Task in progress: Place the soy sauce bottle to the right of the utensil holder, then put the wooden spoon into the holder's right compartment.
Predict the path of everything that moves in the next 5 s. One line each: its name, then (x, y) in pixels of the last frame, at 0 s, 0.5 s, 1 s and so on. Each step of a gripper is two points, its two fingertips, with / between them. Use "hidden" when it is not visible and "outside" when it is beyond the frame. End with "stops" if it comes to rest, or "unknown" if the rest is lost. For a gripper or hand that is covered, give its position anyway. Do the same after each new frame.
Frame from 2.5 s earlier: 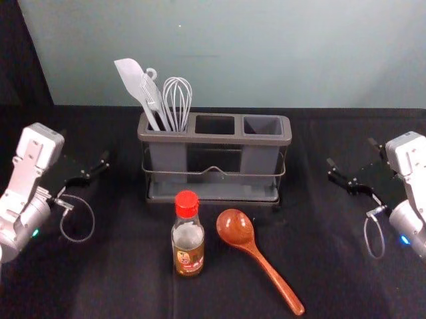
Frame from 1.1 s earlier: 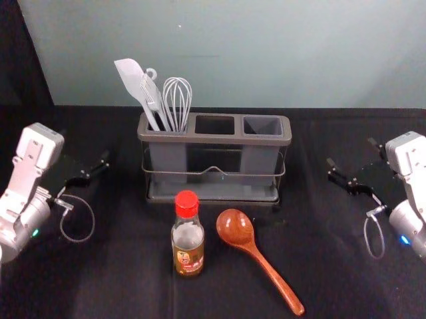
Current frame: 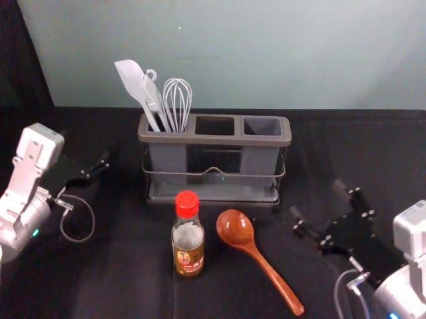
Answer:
red-capped sauce bottle: (188, 235) (188, 235) (188, 235) (188, 235) (188, 235) (188, 235) (189, 233) (191, 229) (220, 219) (285, 213) (330, 201)
robot's right gripper: (295, 211)/(337, 185) (245, 230)/(284, 197) (210, 240)/(247, 203) (184, 228)/(221, 192) (170, 217)/(208, 184) (161, 214)/(200, 180) (166, 206)/(190, 186) (174, 198)/(189, 185) (206, 185)/(222, 172) (279, 177)/(295, 167) (324, 168)/(340, 158)

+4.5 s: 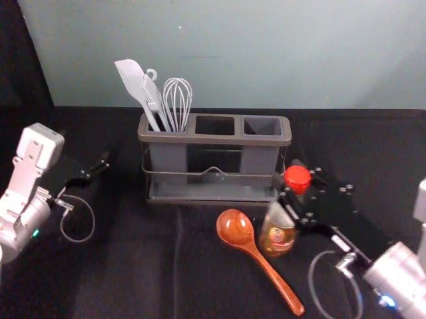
red-capped sauce bottle: (285, 213) (330, 201) (332, 181) (329, 164) (321, 155) (315, 152) (312, 152) (309, 153) (307, 153) (302, 155) (302, 155)
robot's right gripper: (279, 177)/(295, 167) (324, 168)/(340, 158) (329, 150)/(345, 141) (330, 129)/(344, 121) (323, 120)/(337, 114) (316, 116)/(330, 110) (314, 117)/(328, 112) (311, 117)/(324, 112) (309, 118)/(322, 113) (305, 118)/(324, 111) (305, 112)/(341, 97)

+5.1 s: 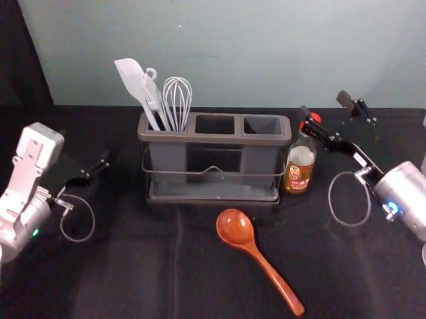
robot's right gripper: (304, 112)/(342, 97) (278, 145)/(321, 128) (234, 209)/(274, 189) (224, 226)/(261, 204) (225, 225)/(262, 203) (223, 230)/(261, 209) (219, 240)/(256, 218) (219, 246)/(254, 222) (225, 237)/(260, 214) (222, 237)/(256, 214) (218, 240)/(252, 216)

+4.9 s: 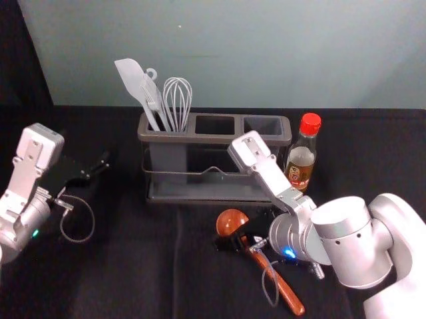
wooden spoon: (257, 256) (256, 256) (256, 256) (259, 257) (268, 260) (289, 244) (310, 229) (311, 231) (311, 221) (308, 201) (306, 181)
robot's right gripper: (219, 239)/(253, 216) (217, 240)/(250, 216) (217, 240)/(250, 217) (218, 237)/(247, 218) (228, 236)/(257, 217) (252, 217)/(285, 196) (277, 205)/(315, 179) (282, 213)/(320, 187) (282, 212)/(320, 186) (281, 212)/(320, 185) (276, 175)/(316, 145)

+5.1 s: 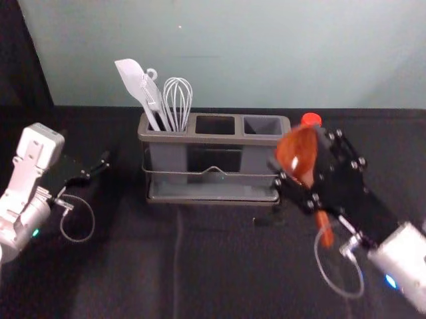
wooden spoon: (306, 177) (292, 118) (271, 75) (254, 58) (253, 56) (254, 82) (255, 94) (255, 106) (256, 116) (256, 124) (254, 126)
robot's right gripper: (274, 160)/(313, 129) (261, 103)/(298, 68) (240, 63)/(274, 26) (223, 43)/(256, 8) (229, 39)/(264, 9) (231, 67)/(264, 40) (236, 81)/(268, 55) (236, 88)/(268, 63) (237, 93)/(269, 68) (235, 98)/(272, 69) (242, 70)/(284, 37)

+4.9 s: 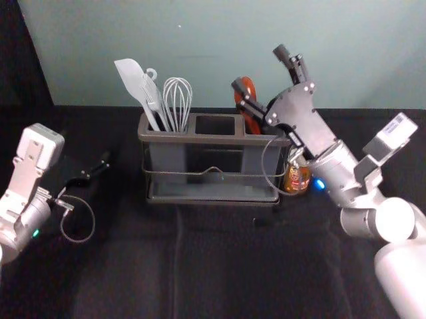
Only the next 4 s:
robot's right gripper: (239, 80)/(279, 49) (269, 32)/outside (348, 16)/outside (359, 94)/(402, 76) (343, 130)/(381, 113) (333, 129)/(371, 112) stops

